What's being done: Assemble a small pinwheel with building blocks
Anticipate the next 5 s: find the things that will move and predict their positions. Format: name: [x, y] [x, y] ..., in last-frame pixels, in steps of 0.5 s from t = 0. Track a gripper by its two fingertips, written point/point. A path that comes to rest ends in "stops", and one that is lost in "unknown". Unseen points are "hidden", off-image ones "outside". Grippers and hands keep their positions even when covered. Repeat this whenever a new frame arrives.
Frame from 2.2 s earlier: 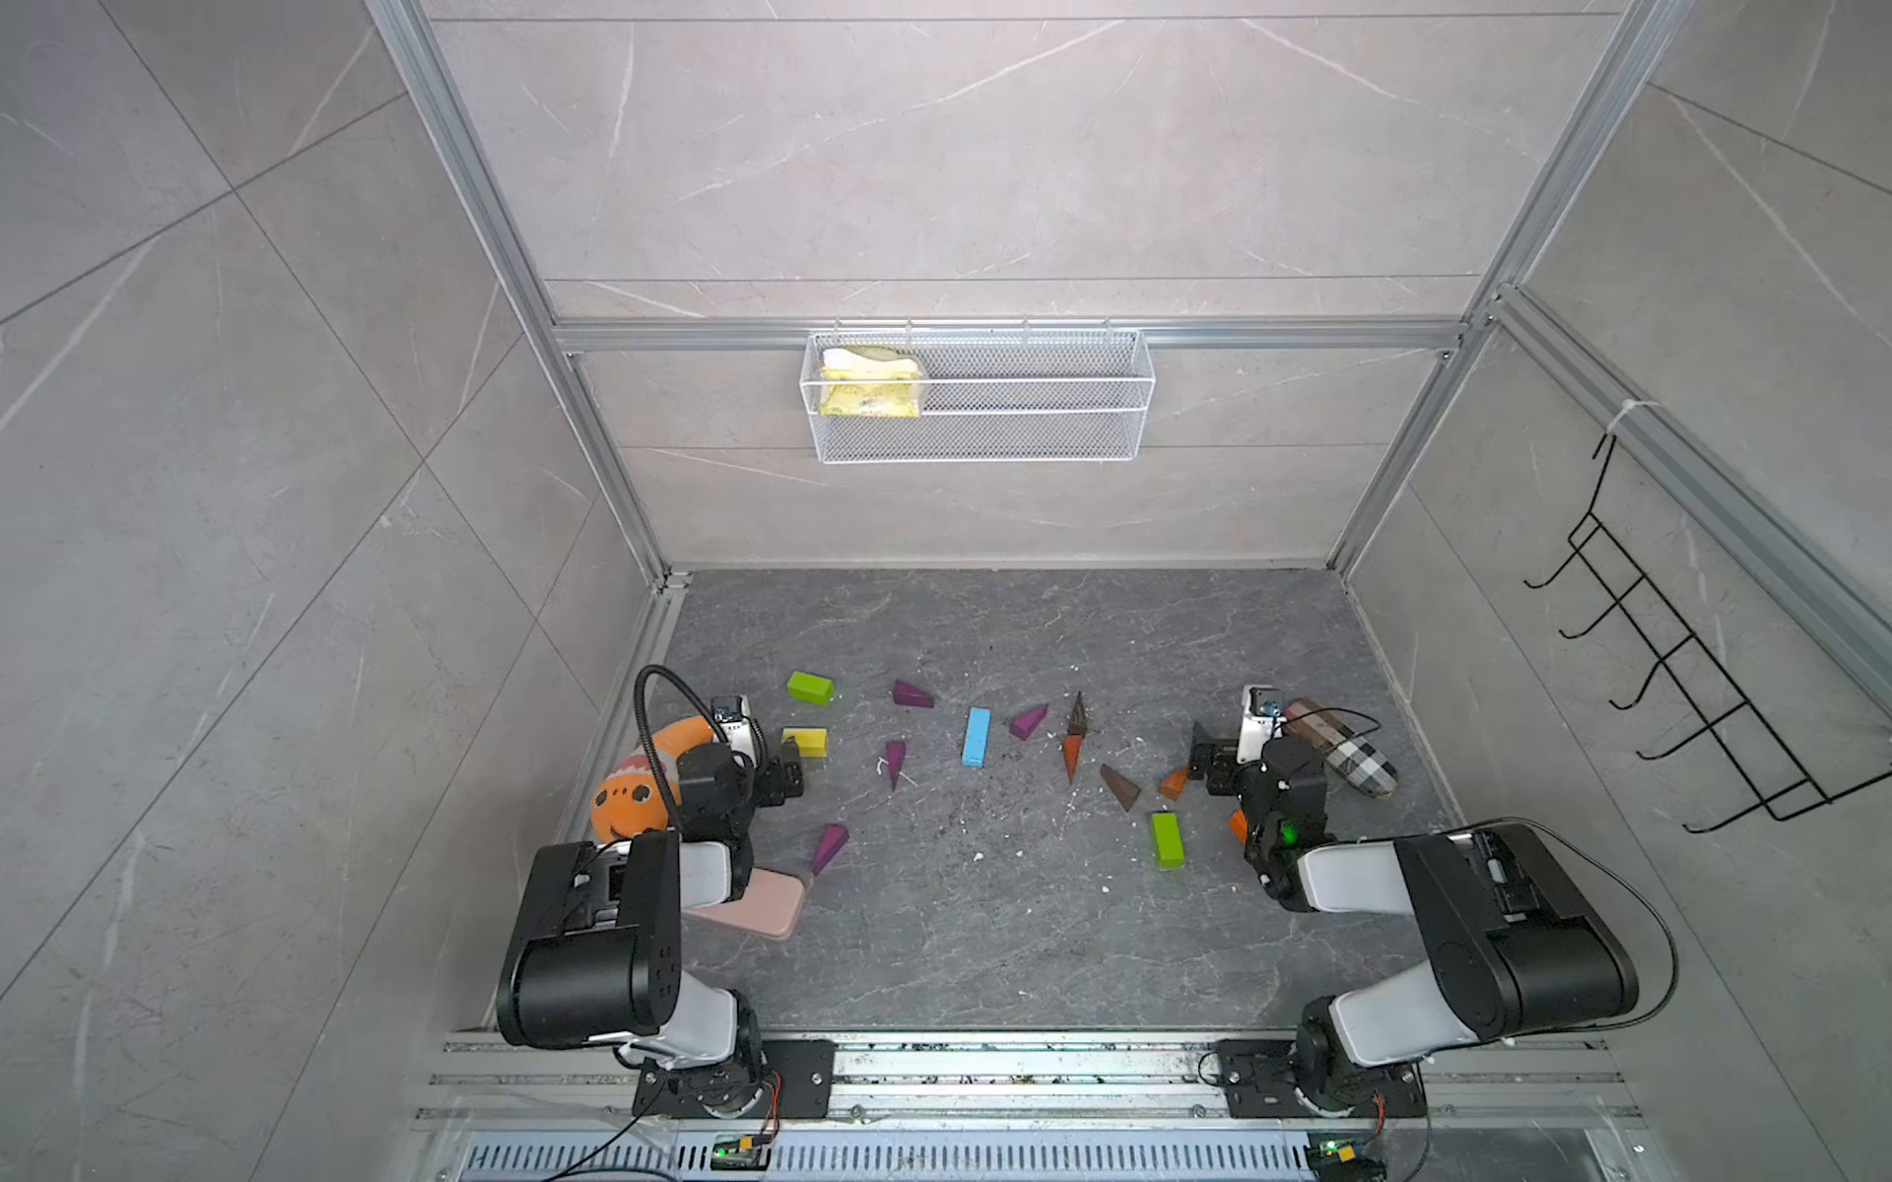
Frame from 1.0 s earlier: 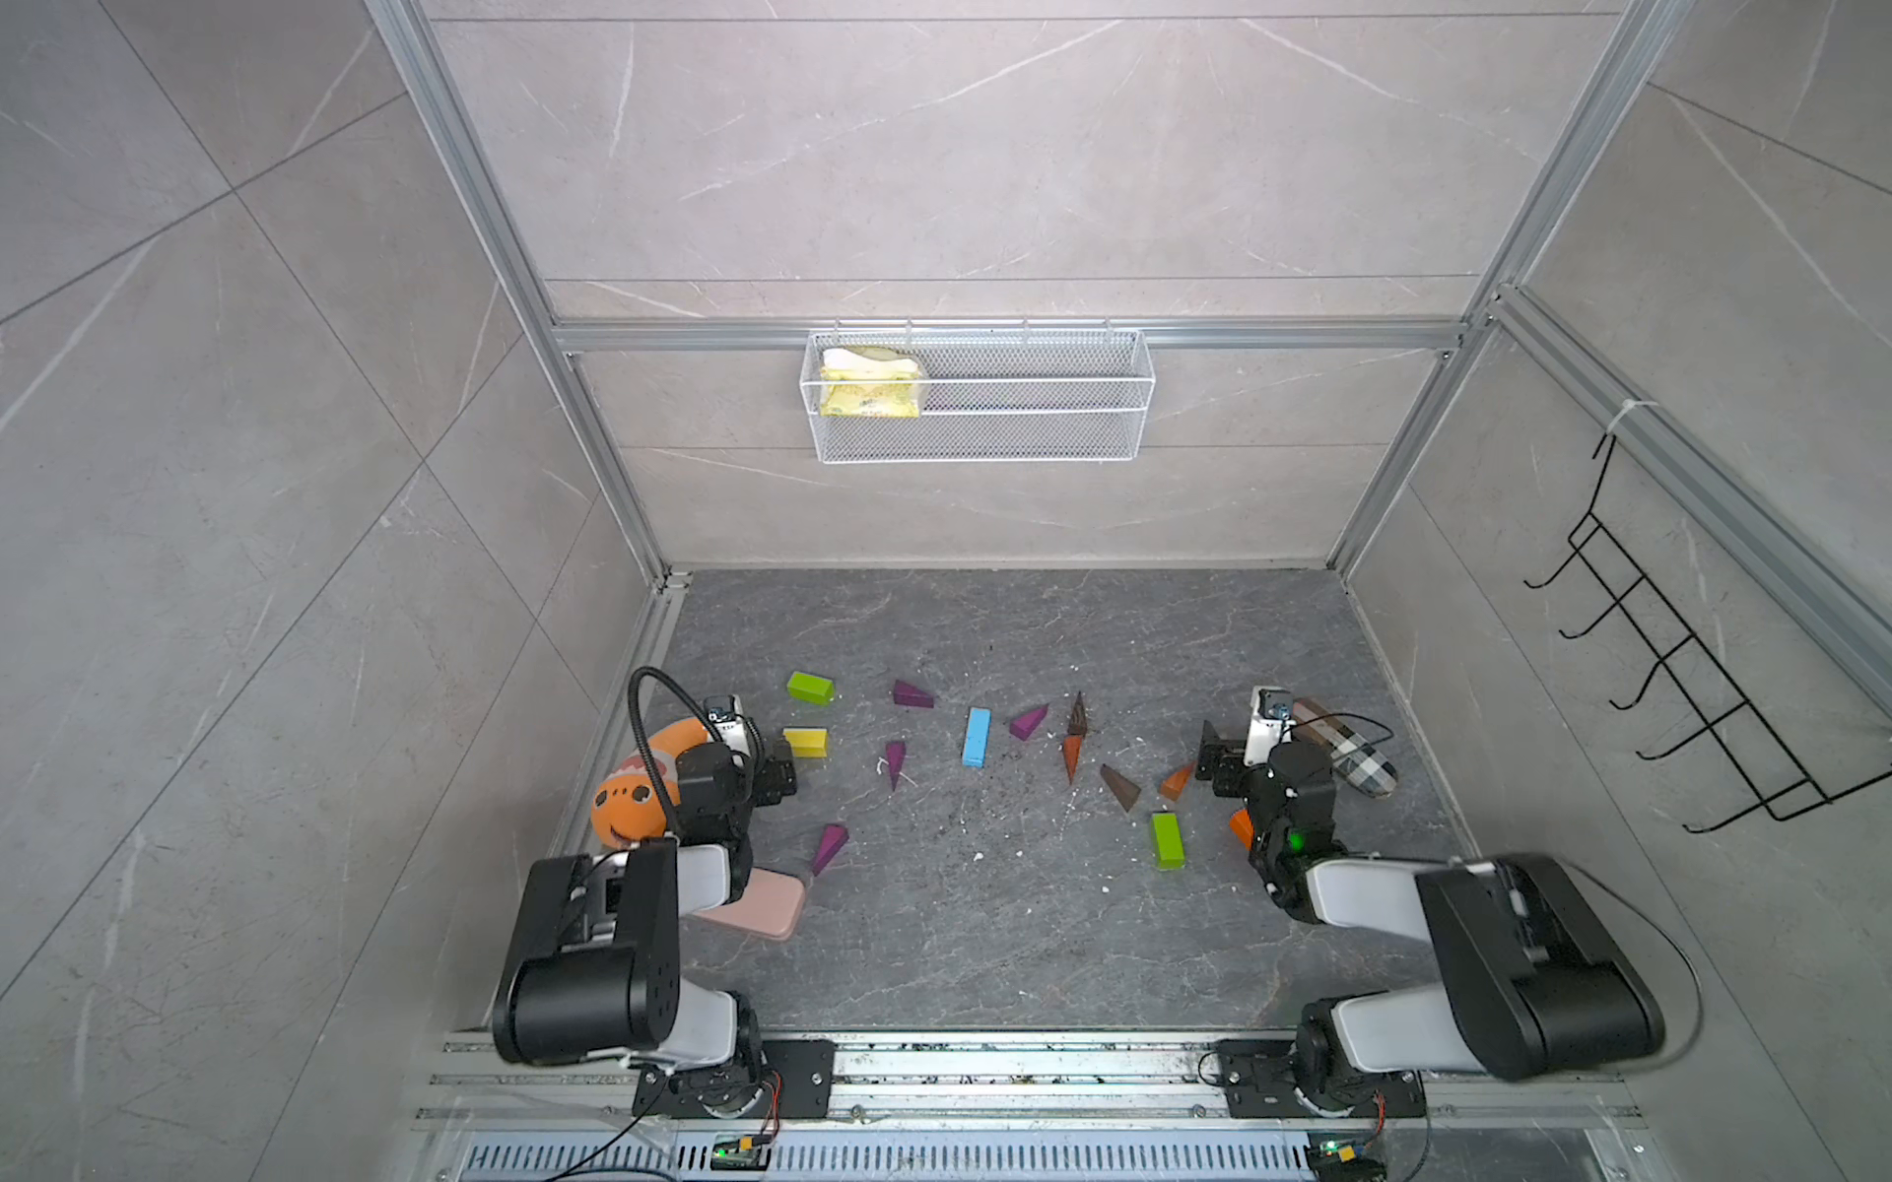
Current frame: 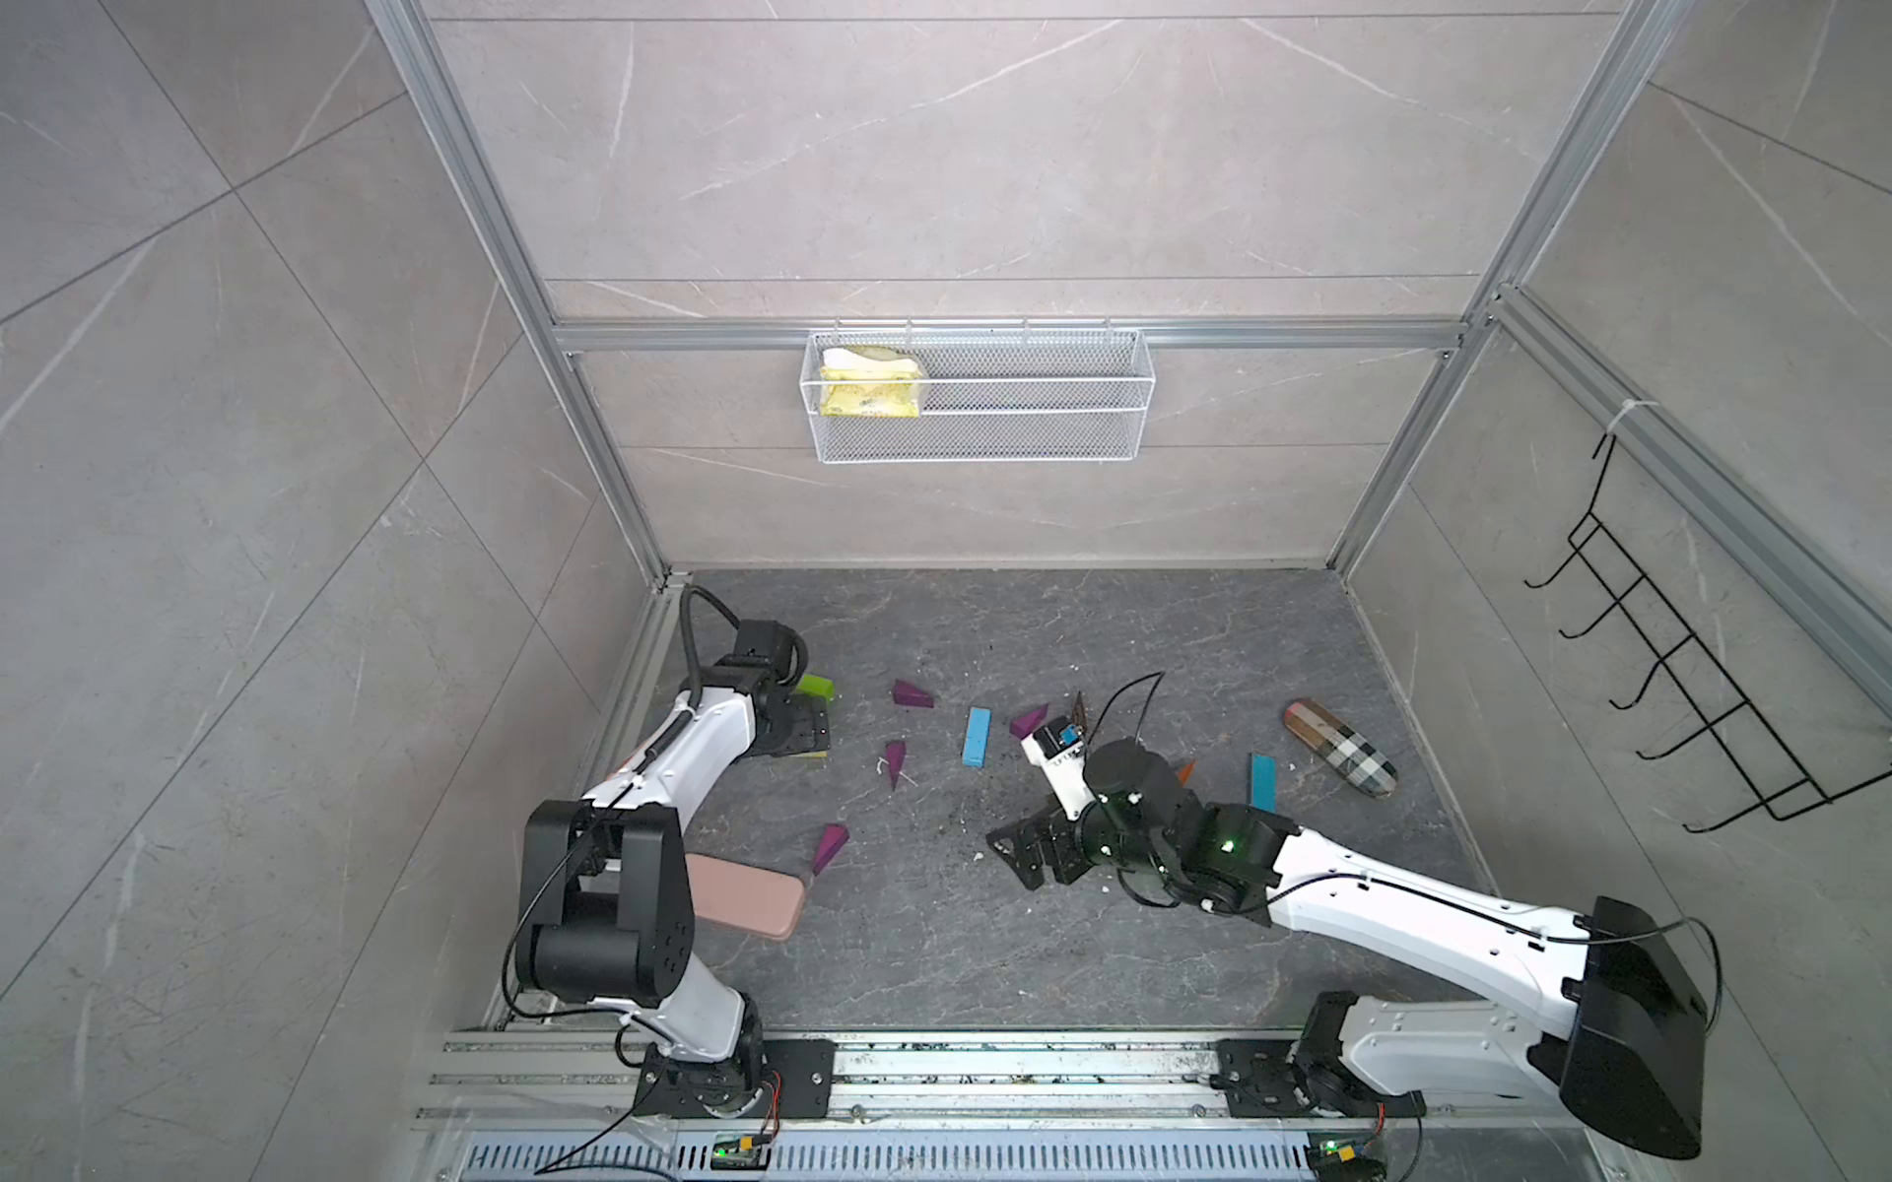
yellow rectangular block: [804, 742] [804, 742] [804, 742] [804, 742] hidden hidden hidden hidden hidden hidden [946, 875]
robot's left gripper: [745, 746]/[813, 736] [766, 738]/[829, 734] [777, 739]/[830, 736] [787, 741]/[830, 737] [867, 776]/[915, 776] [899, 847]/[948, 846] [908, 867]/[956, 864] [920, 870]/[968, 867] [917, 873]/[975, 872] [908, 826]/[973, 831] [781, 698]/[841, 697]
robot's right gripper: [989, 839]/[1047, 802] [954, 856]/[1013, 812] [955, 856]/[1015, 812] [956, 857]/[1016, 813] [1005, 879]/[1066, 836] [1041, 918]/[1101, 873] [1048, 919]/[1108, 874] [1049, 919]/[1108, 874] [1049, 919]/[1108, 874] [1036, 902]/[1099, 856] [953, 864]/[1012, 812]

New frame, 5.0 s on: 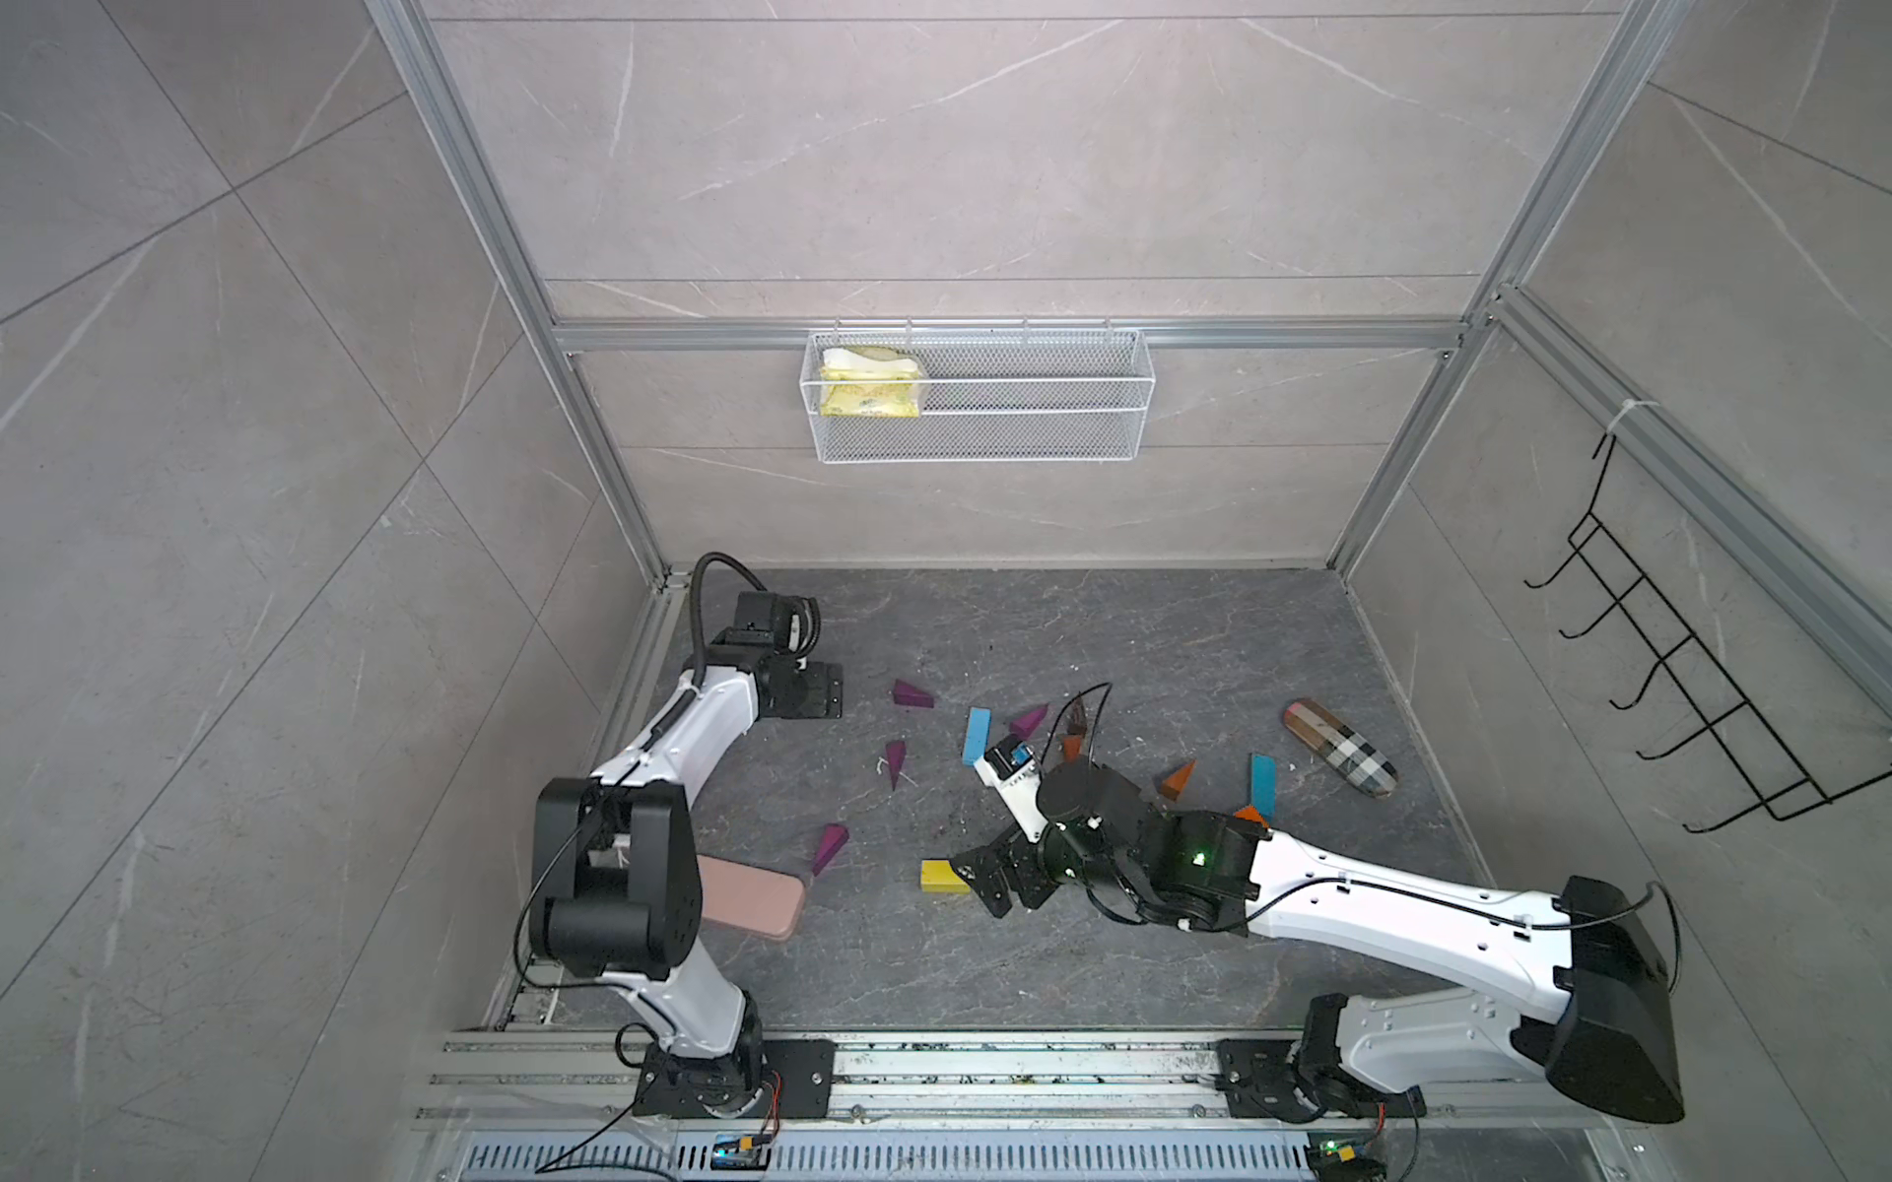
robot's left gripper: [781, 698]/[841, 697] [777, 683]/[836, 693] [787, 684]/[837, 693] [790, 684]/[834, 691] [791, 687]/[830, 693] [806, 710]/[851, 712] [887, 804]/[935, 806] [913, 838]/[960, 838] [920, 842]/[967, 841] stops
robot's right gripper: [953, 864]/[1012, 812] [951, 865]/[1009, 815] [955, 870]/[1013, 820] [955, 869]/[1013, 821] [956, 870]/[1014, 822] [991, 883]/[1049, 837] [1019, 900]/[1077, 856] [1036, 911]/[1095, 868] stops

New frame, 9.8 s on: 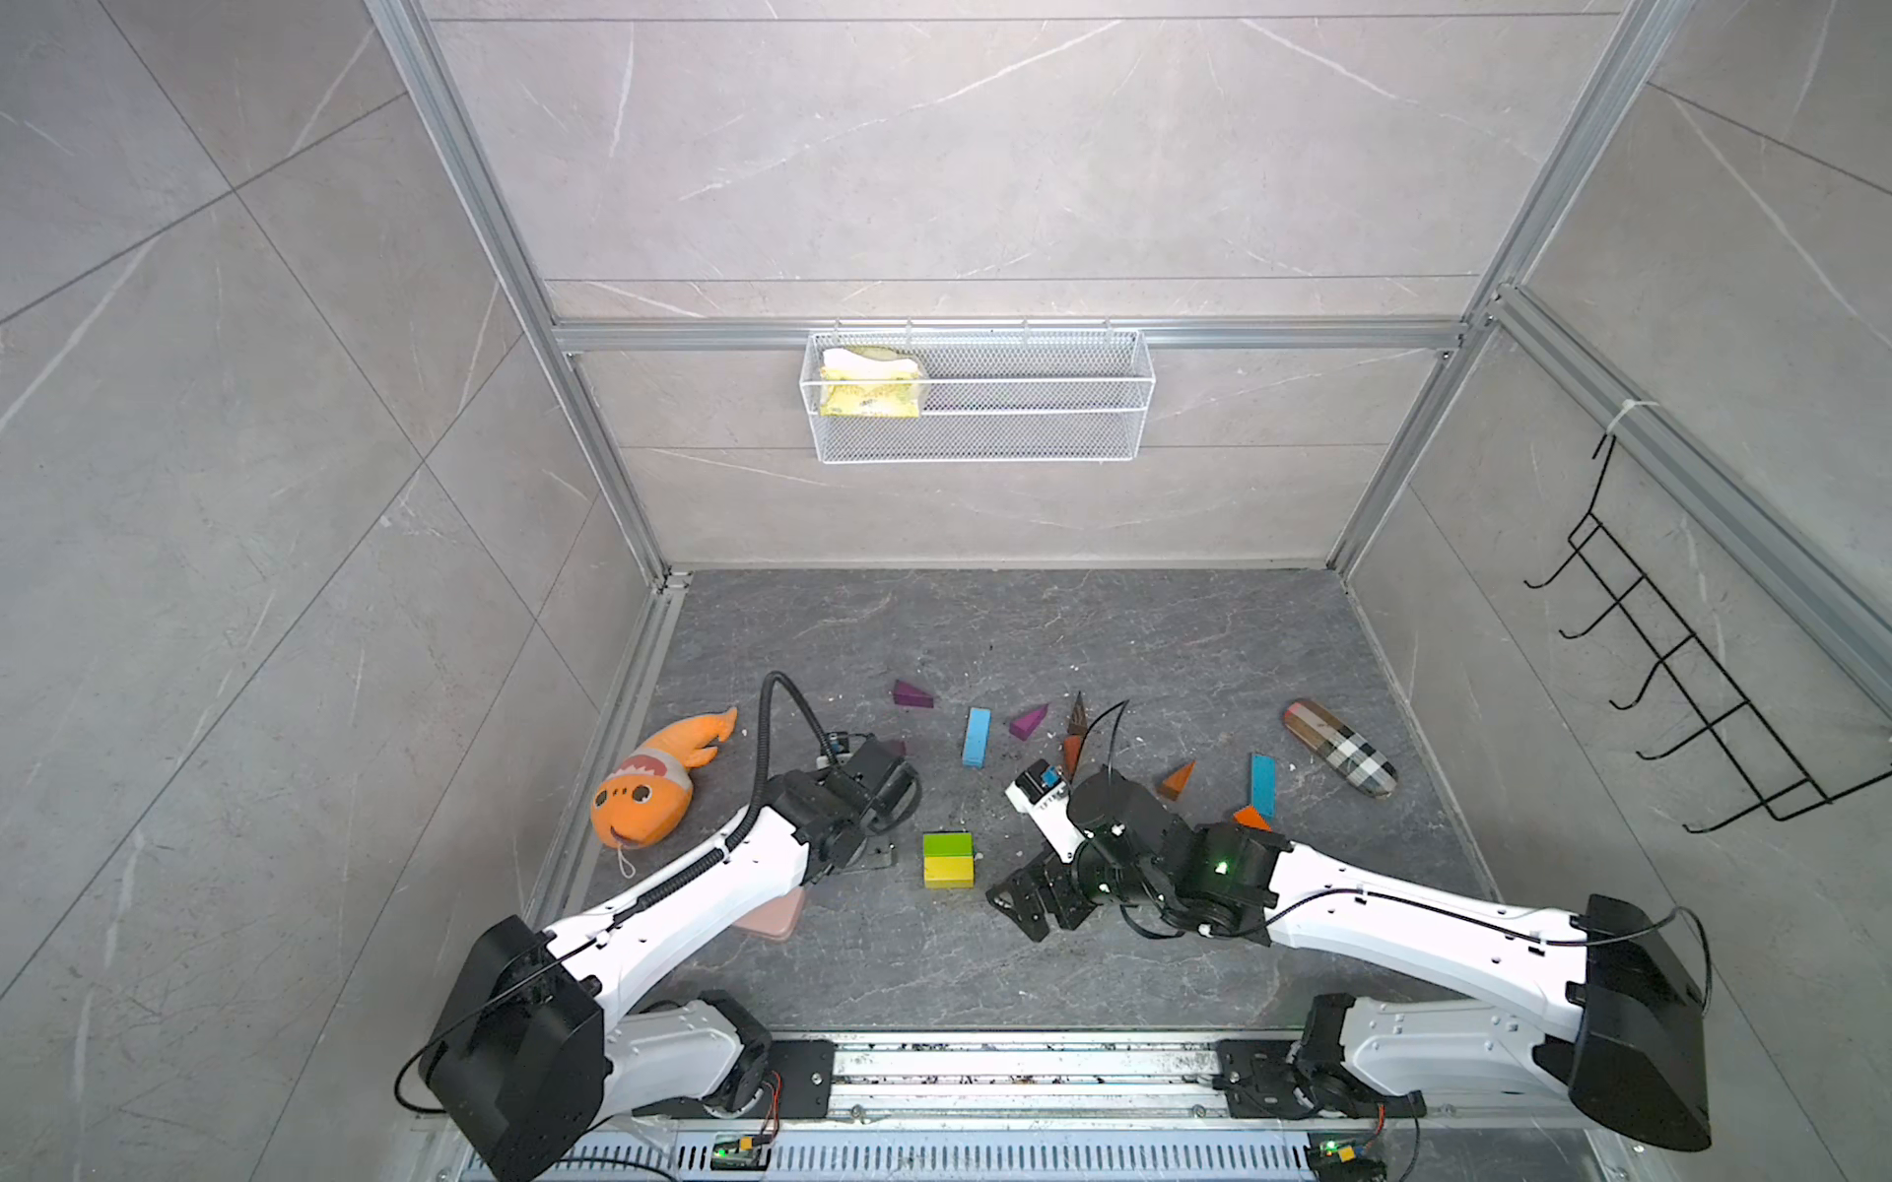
robot's left gripper: [814, 846]/[874, 839] [801, 850]/[857, 847] [813, 833]/[862, 831] [811, 838]/[852, 834] [818, 842]/[847, 838] [830, 836]/[848, 831] [868, 804]/[886, 797] [900, 783]/[916, 775] [906, 790]/[923, 782] stops
robot's right gripper: [989, 897]/[1043, 849] [982, 898]/[1035, 850] [982, 898]/[1035, 851] [983, 897]/[1036, 850] [983, 897]/[1036, 850] [985, 893]/[1038, 848] [1024, 863]/[1081, 829] [1035, 865]/[1092, 831] stops

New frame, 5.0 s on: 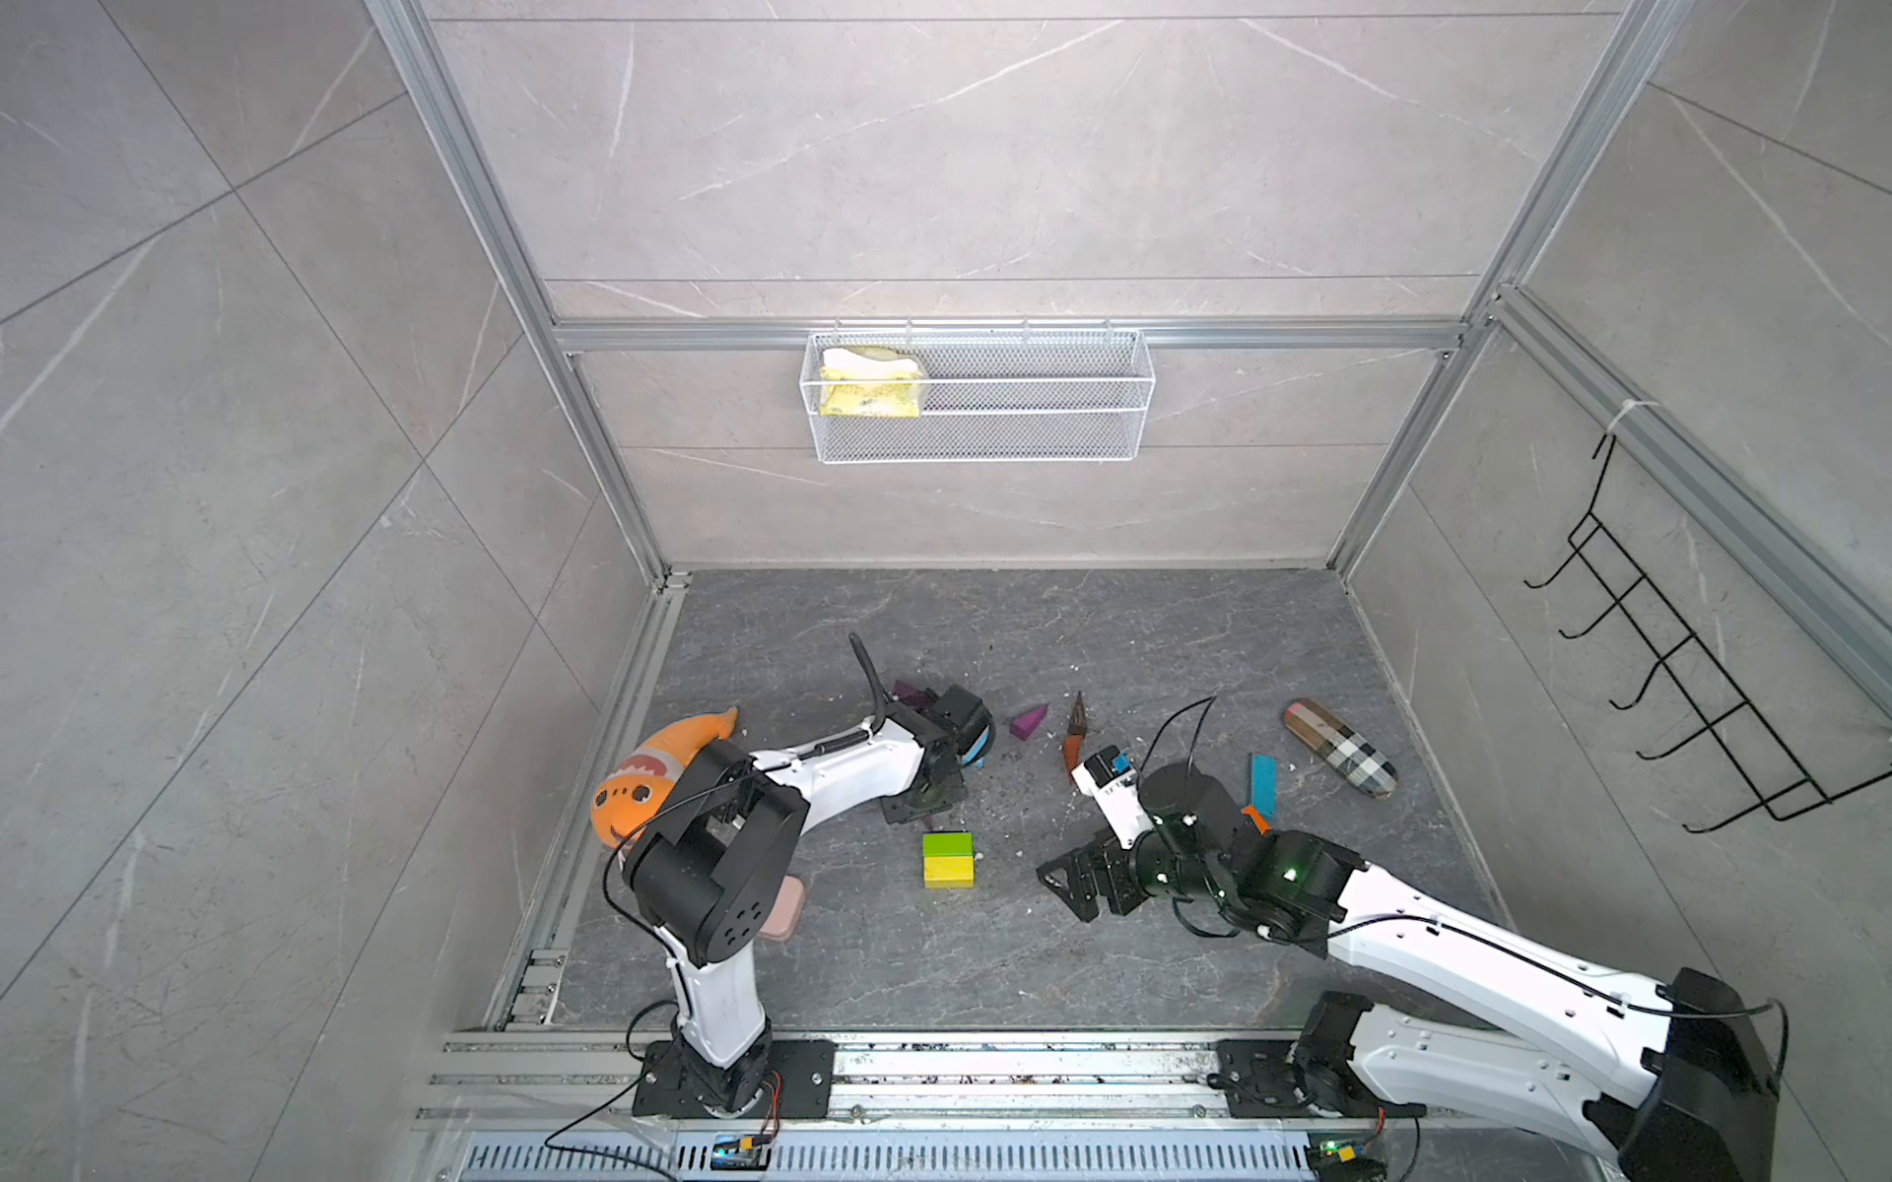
robot's left gripper: [908, 802]/[925, 796] [906, 806]/[924, 801] [901, 808]/[926, 802] [897, 809]/[930, 801] [894, 783]/[932, 774] [872, 738]/[909, 733] [880, 745]/[916, 742] [882, 750]/[912, 747] [889, 753]/[907, 751] [906, 734]/[925, 735] [997, 770]/[1015, 779]
robot's right gripper: [1039, 874]/[1095, 839] [1039, 874]/[1095, 840] [1039, 874]/[1095, 840] [1039, 874]/[1095, 840] [1037, 879]/[1093, 845] [1033, 873]/[1089, 840] [1029, 869]/[1086, 836] [1029, 868]/[1086, 836] [1029, 867]/[1087, 835] [1051, 866]/[1109, 837] [1085, 886]/[1143, 862]

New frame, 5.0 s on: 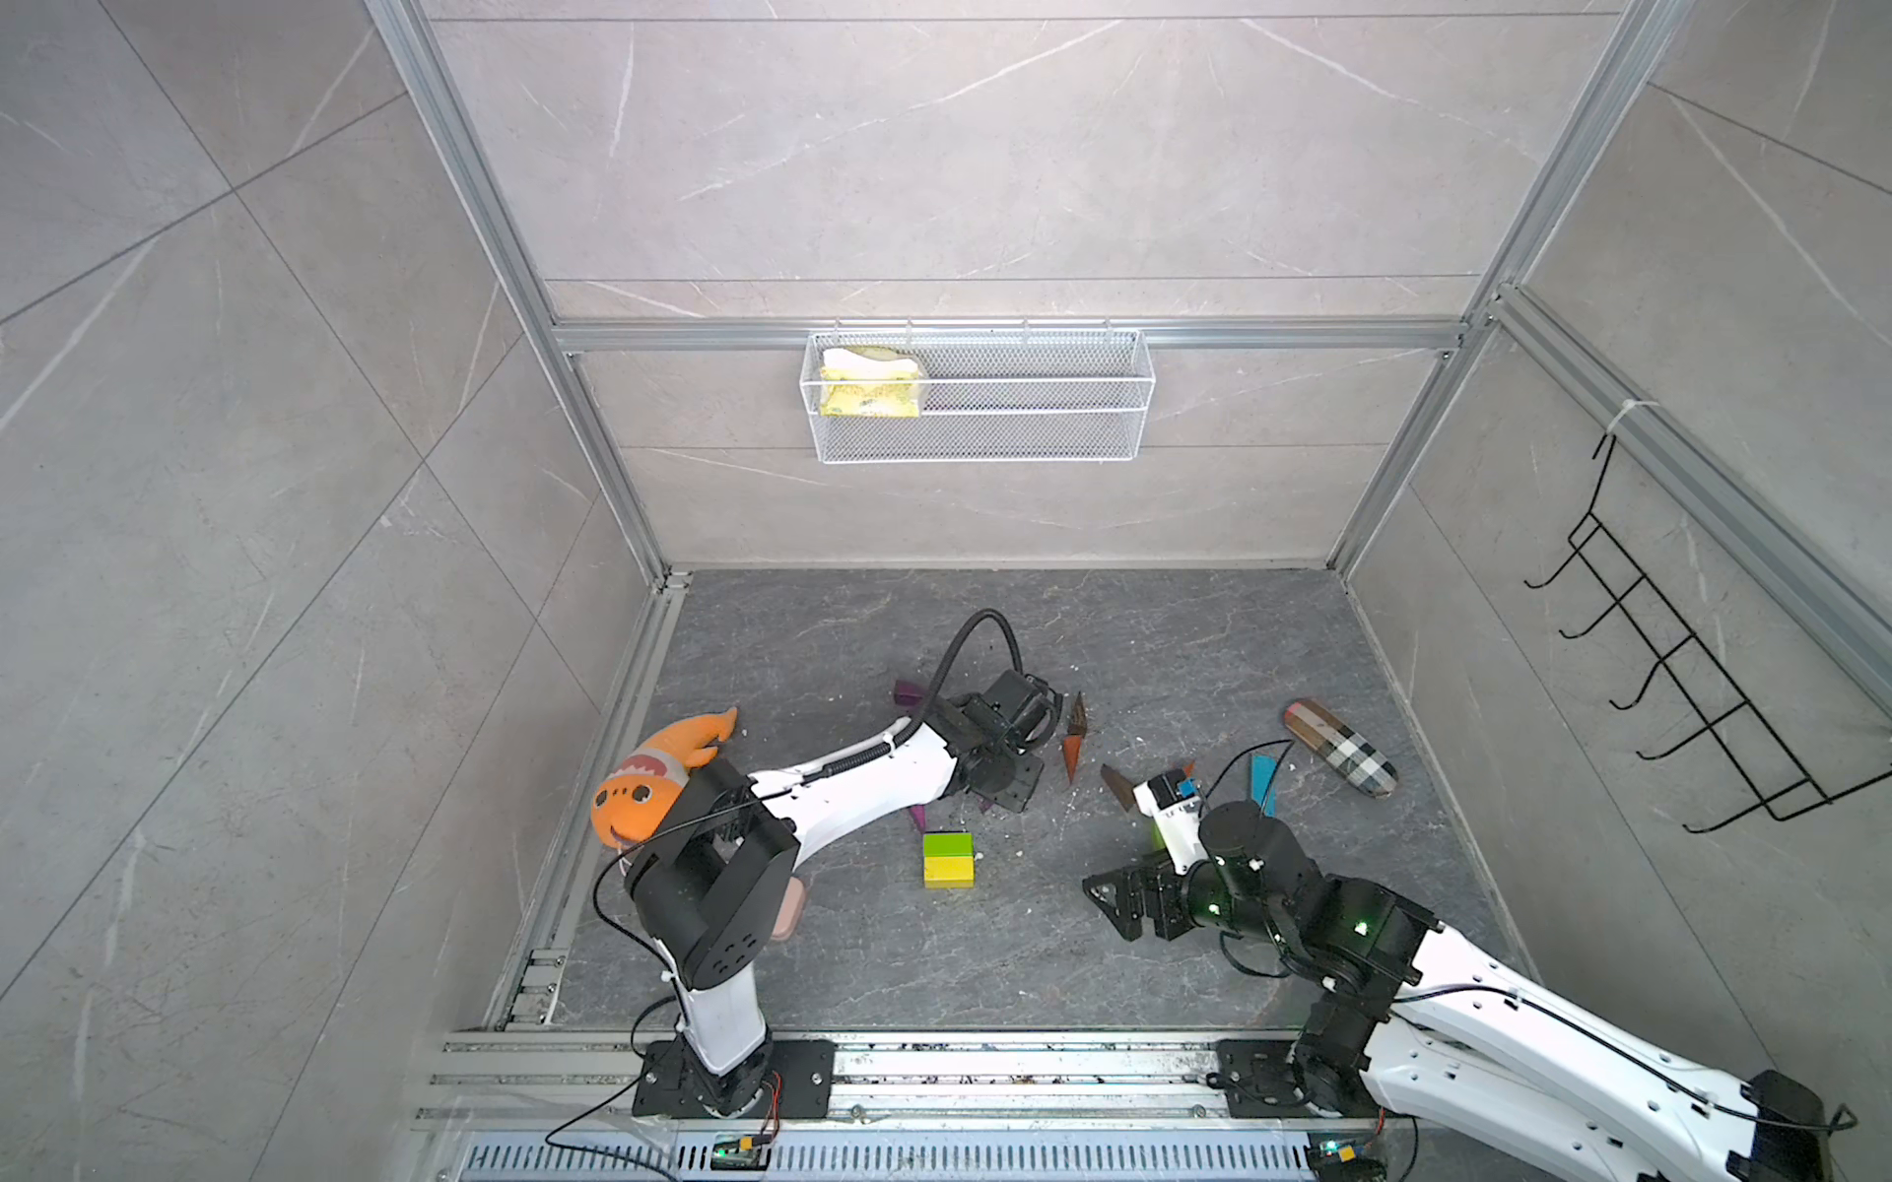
robot's left gripper: [997, 770]/[1015, 779] [995, 782]/[1012, 793] [995, 788]/[1012, 798] [993, 793]/[1009, 804] [990, 799]/[1006, 810] [987, 800]/[1007, 814] [982, 797]/[1007, 814] [981, 796]/[1007, 814] [977, 789]/[1011, 813] [904, 672]/[943, 691] [886, 646]/[900, 683]
robot's right gripper: [1085, 886]/[1143, 862] [1091, 893]/[1149, 868] [1089, 896]/[1148, 872] [1089, 896]/[1148, 872] [1089, 897]/[1148, 873] [1088, 897]/[1148, 873] [1087, 896]/[1146, 873] [1085, 895]/[1145, 871] [1082, 894]/[1141, 871] [1060, 880]/[1118, 853] [1038, 864]/[1093, 833]

